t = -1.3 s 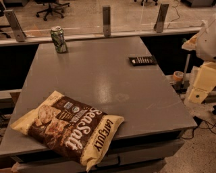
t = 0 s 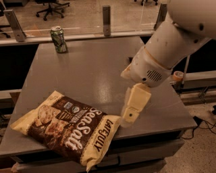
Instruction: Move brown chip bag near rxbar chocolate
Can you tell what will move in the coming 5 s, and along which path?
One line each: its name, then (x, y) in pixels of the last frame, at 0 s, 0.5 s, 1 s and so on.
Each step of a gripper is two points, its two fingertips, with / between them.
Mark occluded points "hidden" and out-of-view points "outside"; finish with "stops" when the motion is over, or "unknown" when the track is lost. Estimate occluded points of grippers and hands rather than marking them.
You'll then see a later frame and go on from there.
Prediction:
brown chip bag: (70, 128) (70, 128) (70, 128) (70, 128) (70, 127) (74, 125) (91, 111) (108, 94) (123, 85) (136, 81) (159, 74)
robot gripper: (125, 125)/(125, 104) (113, 134)/(114, 113) (108, 140)/(111, 121) (104, 135)/(108, 123) (104, 129)/(106, 122) (106, 120)/(108, 116) (119, 101)/(119, 97) (130, 79)/(130, 75) (142, 69)/(142, 65) (156, 64)/(156, 61) (183, 59)/(183, 57)

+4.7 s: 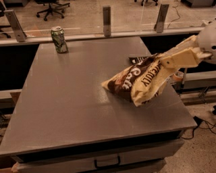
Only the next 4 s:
brown chip bag: (140, 79) (160, 75) (166, 77) (159, 78) (158, 80) (161, 81) stops
robot gripper: (161, 63)/(160, 59) (185, 61)/(185, 59) (193, 67)/(193, 65) (186, 74)/(186, 71) (183, 78)/(188, 71) (182, 81)/(194, 69) (186, 75)/(199, 62) (193, 64)/(204, 52) (200, 54)/(209, 42)

